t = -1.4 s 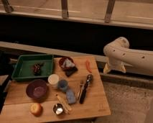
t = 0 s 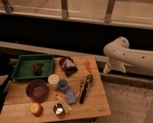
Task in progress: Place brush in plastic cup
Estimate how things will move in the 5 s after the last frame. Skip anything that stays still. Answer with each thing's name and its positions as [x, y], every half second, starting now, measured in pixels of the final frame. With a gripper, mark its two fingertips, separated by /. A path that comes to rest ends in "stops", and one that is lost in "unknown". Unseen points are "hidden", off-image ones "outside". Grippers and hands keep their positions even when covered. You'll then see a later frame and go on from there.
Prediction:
black-handled brush: [86, 89] [86, 89] [86, 89] [86, 89] [86, 89] [86, 89] [86, 89] [86, 89] [87, 89] [90, 88] [91, 86]
robot's right gripper: [106, 73]/[125, 72] [106, 72]/[125, 72] [99, 71]/[116, 70] [89, 75]/[106, 73] [85, 79]/[101, 76] [85, 79]/[100, 76] [85, 78]/[100, 76] [84, 81]/[99, 79] [87, 82]/[96, 81] [92, 81]/[94, 81] [94, 76]/[96, 76]

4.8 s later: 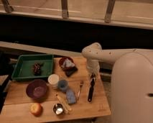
black-handled brush: [92, 86] [90, 86] [89, 85] [88, 85] [88, 84] [83, 83] [79, 82] [77, 83] [75, 84] [75, 84] [74, 84]
robot's right gripper: [93, 78]/[96, 78] [92, 76]/[95, 75] [85, 77]/[87, 75] [83, 77]/[85, 75] [83, 77]/[85, 75] [77, 77]/[78, 75] [73, 78]/[74, 76] [71, 81]/[71, 78] [69, 83]/[69, 80] [68, 85]/[69, 79] [67, 88]/[69, 75]

